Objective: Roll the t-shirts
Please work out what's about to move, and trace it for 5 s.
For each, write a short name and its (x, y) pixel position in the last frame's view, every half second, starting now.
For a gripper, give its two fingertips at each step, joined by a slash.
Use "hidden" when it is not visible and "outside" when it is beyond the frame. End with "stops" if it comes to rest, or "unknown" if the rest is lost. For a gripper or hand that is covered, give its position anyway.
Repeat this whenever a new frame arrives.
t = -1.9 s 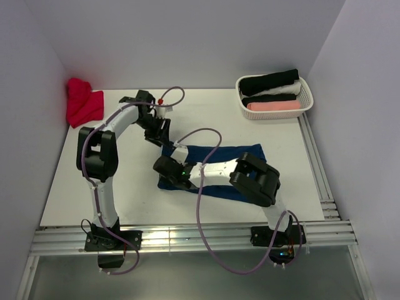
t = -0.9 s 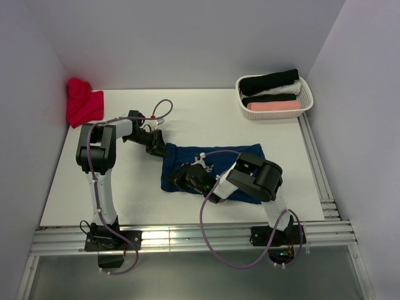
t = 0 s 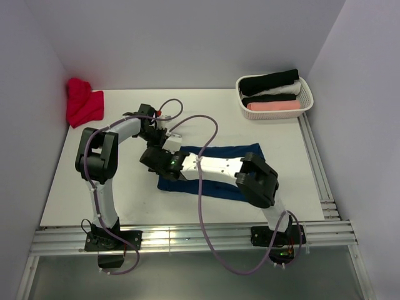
robot's left gripper: (167, 156)/(167, 156) (166, 156)/(166, 156) (164, 157)/(164, 157) (157, 144)/(166, 145) (150, 144)/(156, 143) (159, 156)/(162, 154) (164, 156)/(164, 156) stops
robot's right gripper: (156, 164)/(168, 167) (156, 165)/(166, 166) (160, 169)/(167, 169) (162, 170)/(166, 170) (164, 170)/(166, 171) (158, 170)/(160, 172) (156, 166)/(163, 170) (158, 164)/(167, 165) (159, 168)/(163, 168) (159, 171)/(167, 171) (160, 172)/(170, 171)

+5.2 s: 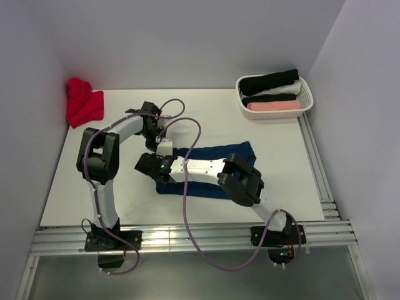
navy blue t-shirt: (207, 171) (207, 171) (208, 171) (209, 171) (209, 171) (203, 172) (197, 172) stops
robot's left gripper: (164, 155)/(164, 155) (164, 155)/(165, 155) (165, 155)/(165, 155) (163, 153)/(167, 154) (159, 136)/(167, 137) (147, 145)/(155, 145) (151, 155)/(158, 154) (157, 155)/(161, 155) stops
robot's right gripper: (160, 171)/(170, 171) (149, 167)/(160, 166) (155, 173)/(166, 172) (161, 175)/(167, 174) (165, 176)/(168, 176) (152, 173)/(154, 174) (155, 174)/(157, 175) (159, 174)/(164, 177) (156, 169)/(164, 171) (150, 166)/(156, 167) (156, 171)/(163, 172)

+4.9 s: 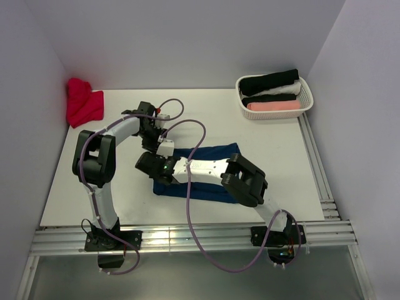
robot's left gripper: (157, 153)/(164, 155) (158, 146)/(166, 147) (157, 147)/(165, 148) (155, 147)/(162, 147) (164, 158)/(167, 157) (166, 158)/(166, 158) (165, 158)/(165, 158) (165, 157)/(165, 157) (165, 156)/(165, 156) (163, 139)/(171, 139) (160, 152)/(165, 152)
robot's right gripper: (156, 171)/(163, 171) (157, 172)/(167, 173) (159, 174)/(162, 174) (163, 174)/(165, 175) (163, 174)/(165, 176) (159, 170)/(170, 174) (151, 165)/(163, 166) (154, 173)/(165, 174) (159, 183)/(166, 183) (168, 187)/(170, 188) (166, 184)/(167, 186)

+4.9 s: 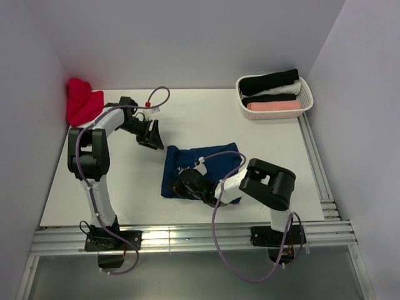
robot's left gripper: (158, 148)/(164, 148) (166, 160)/(171, 160) (169, 159)/(171, 159) (169, 159)/(171, 159) (168, 158)/(170, 158) (166, 156)/(171, 157) (164, 144)/(172, 145) (162, 152)/(168, 151) (167, 158)/(169, 158) stops
robot's right gripper: (166, 185)/(168, 186) (166, 182)/(167, 183) (166, 176)/(172, 182) (160, 168)/(170, 170) (162, 172)/(171, 173) (166, 176)/(174, 176) (171, 177)/(175, 178) (168, 173)/(171, 175) (165, 173)/(169, 177) (158, 165)/(169, 169) (163, 171)/(173, 171)

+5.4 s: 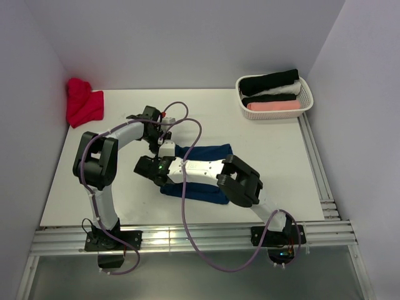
robot's left gripper: (168, 158)/(170, 158) (166, 156)/(174, 158) (163, 154)/(170, 154) (164, 160)/(167, 160) (164, 160)/(166, 160) (164, 160)/(166, 160) (164, 160)/(167, 160) (164, 160)/(168, 160) (163, 156)/(170, 157) (160, 141)/(168, 142) (155, 143)/(162, 142)
robot's right gripper: (165, 173)/(172, 173) (170, 174)/(173, 175) (170, 174)/(173, 175) (163, 174)/(166, 176) (153, 165)/(164, 168) (159, 167)/(168, 168) (155, 171)/(163, 171) (157, 175)/(167, 174) (161, 176)/(169, 176) (163, 176)/(170, 176) (165, 175)/(170, 177)

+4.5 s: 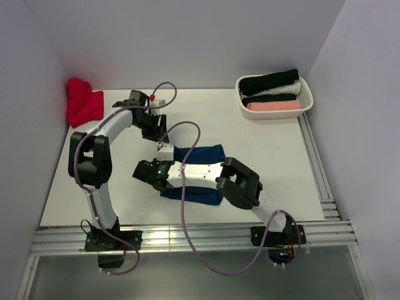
robot's left gripper: (160, 141)/(168, 142) (155, 143)/(162, 142) (159, 152)/(166, 152) (166, 155)/(168, 155) (167, 155)/(167, 155) (167, 155)/(167, 155) (166, 154)/(170, 155) (161, 143)/(169, 144) (162, 161)/(167, 160) stops
robot's right gripper: (163, 176)/(170, 176) (165, 175)/(170, 177) (166, 176)/(169, 179) (163, 175)/(167, 178) (156, 171)/(167, 173) (161, 178)/(172, 177) (166, 179)/(168, 179) (173, 180)/(174, 181) (165, 178)/(166, 179) (165, 176)/(170, 181) (163, 174)/(175, 178)

